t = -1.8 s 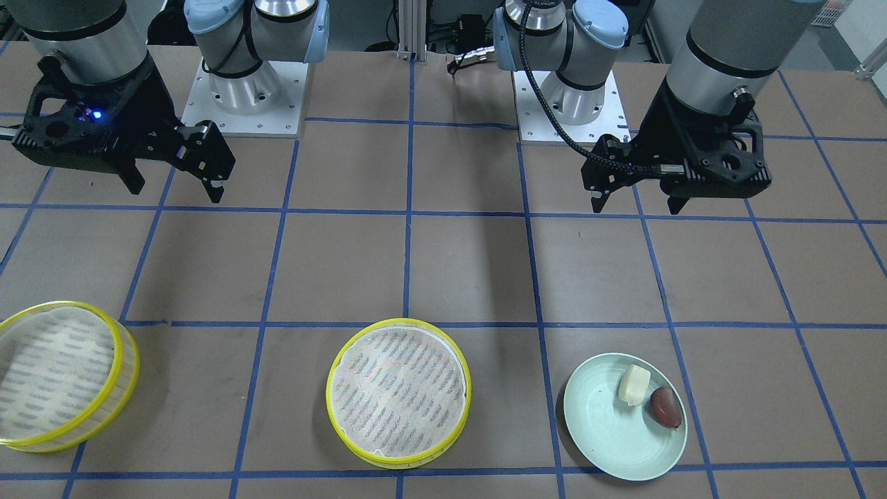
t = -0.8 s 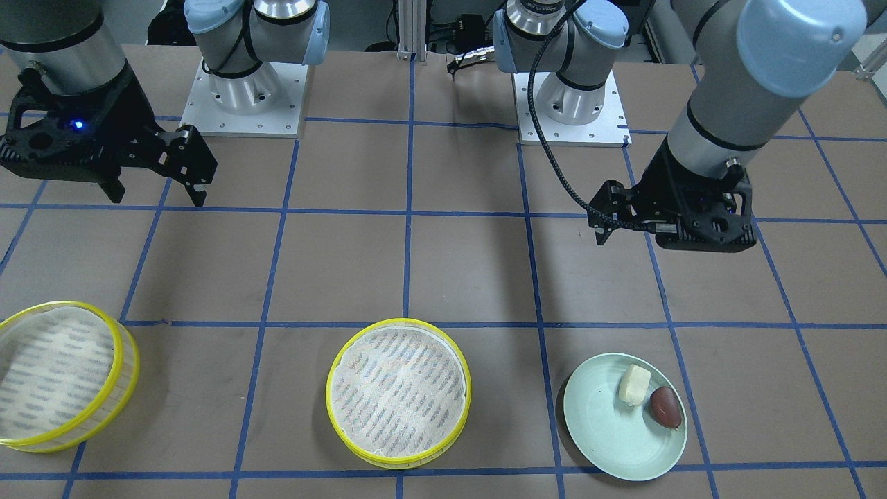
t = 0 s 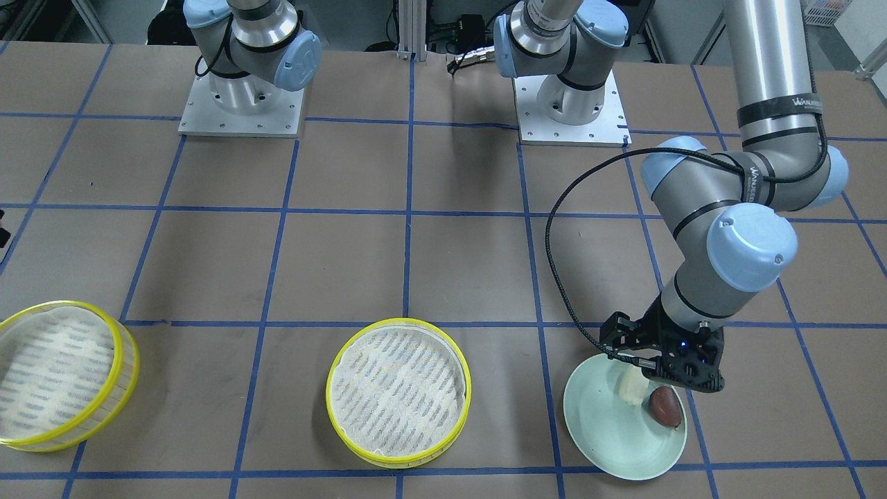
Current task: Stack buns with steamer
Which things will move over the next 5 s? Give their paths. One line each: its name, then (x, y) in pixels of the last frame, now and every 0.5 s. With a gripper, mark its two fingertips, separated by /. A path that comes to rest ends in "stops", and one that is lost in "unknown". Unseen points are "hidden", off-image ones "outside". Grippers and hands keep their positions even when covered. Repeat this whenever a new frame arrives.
white bun: (633, 384) (632, 388) (630, 393) (628, 397) (566, 399) (500, 401) (442, 402) stops
yellow-rimmed steamer tray: (58, 376) (58, 376) (58, 376) (58, 376) (60, 375) (61, 374) (63, 372) (67, 369) (148, 379) (229, 390) (320, 386)
robot's left gripper: (667, 365)/(610, 352) (655, 382)/(610, 371) (635, 381)/(625, 379) (614, 398)/(610, 398) (506, 401)/(503, 401) (424, 385)/(420, 386) (446, 372)/(406, 378) (538, 379)/(481, 385) (658, 388)/(597, 389) (687, 391)/(630, 393) (687, 398)/(638, 400)
robot's right gripper: (11, 239)/outside outside outside outside outside outside outside outside (20, 374)/(13, 375) (121, 377)/(114, 376) (252, 359)/(246, 357)

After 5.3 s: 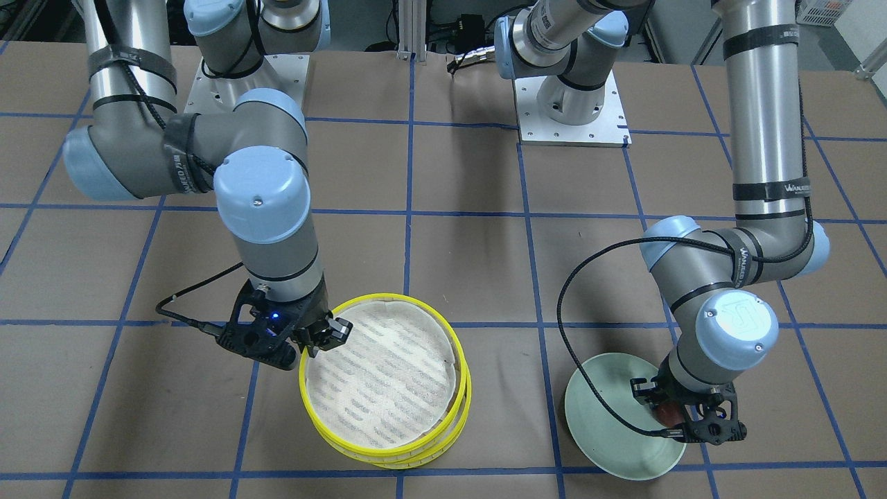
brown bun: (667, 409) (655, 406) (643, 404) (616, 398) (532, 377) (463, 363) (437, 362) (417, 365) (376, 366) (338, 367) (338, 367)
robot's left gripper: (678, 400)/(644, 402) (671, 407)/(665, 407) (668, 406)/(662, 407) (610, 387)/(605, 388) (525, 368)/(521, 370) (452, 353)/(448, 356) (442, 348)/(427, 357) (463, 332)/(419, 358) (519, 327)/(473, 349) (625, 303)/(568, 314) (680, 246)/(615, 254)
robot's right gripper: (310, 348)/(304, 347) (322, 348)/(317, 346) (325, 348)/(320, 346) (328, 349)/(323, 347) (328, 349)/(323, 347) (333, 349)/(325, 346) (341, 352)/(321, 344) (337, 347)/(293, 333) (289, 281)/(217, 268) (269, 168)/(193, 160) (232, 164)/(154, 161)

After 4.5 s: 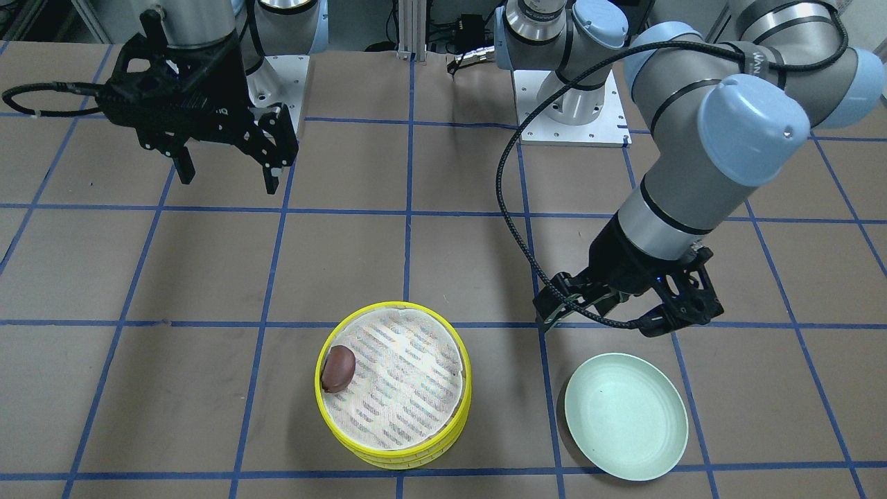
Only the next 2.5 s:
robot's left gripper: (620, 304)/(564, 317) (679, 249)/(615, 257) (684, 217)/(617, 225) (675, 215)/(610, 221) stops
robot's right gripper: (269, 171)/(193, 163) (235, 163)/(157, 160) (207, 179)/(127, 175) (221, 183)/(143, 181) (226, 176)/(150, 174) (225, 173)/(150, 169)

